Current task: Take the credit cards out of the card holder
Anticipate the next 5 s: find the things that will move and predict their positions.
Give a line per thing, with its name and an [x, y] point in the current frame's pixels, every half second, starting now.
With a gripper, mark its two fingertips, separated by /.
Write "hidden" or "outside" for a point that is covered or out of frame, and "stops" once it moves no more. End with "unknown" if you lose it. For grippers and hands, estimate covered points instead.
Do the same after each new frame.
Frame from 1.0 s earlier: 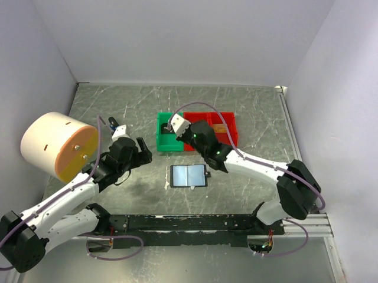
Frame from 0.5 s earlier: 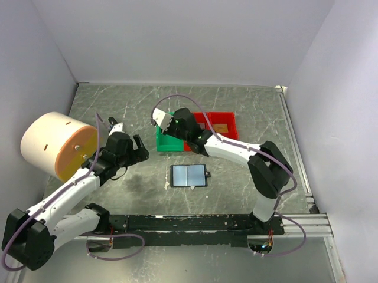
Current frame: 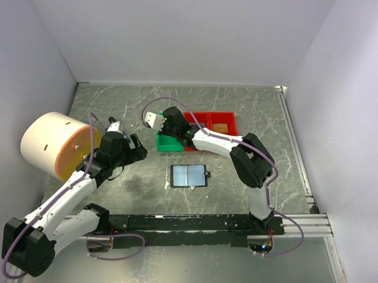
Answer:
robot's left gripper: [129, 157]/[146, 151] [126, 154]/[143, 148] [125, 154]/[142, 148] [128, 156]/[145, 151] [147, 162]/[160, 159] [161, 170]/[173, 168] [167, 172]/[176, 171] [171, 174]/[179, 174] [177, 177]/[177, 177] [178, 177]/[178, 177] [180, 178]/[180, 178]
robot's right gripper: [169, 125]/[170, 124] [171, 126]/[171, 126] [171, 127]/[172, 123] [168, 127]/[171, 114] [185, 143]/[197, 141] [189, 170]/[200, 170] [194, 176]/[204, 177] [190, 175]/[200, 176] [194, 176]/[205, 177] [196, 177]/[206, 178] [195, 178]/[199, 178]

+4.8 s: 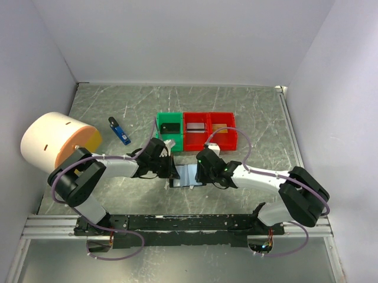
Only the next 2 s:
robot's left gripper: [180, 178]/[180, 178] [180, 178]/[180, 178] [176, 178]/[178, 178] [153, 157]/[167, 156] [112, 145]/[132, 138]
robot's right gripper: [196, 178]/[201, 178] [193, 177]/[194, 177] [193, 175]/[197, 176] [209, 150]/[225, 151] [230, 132]/[253, 137]

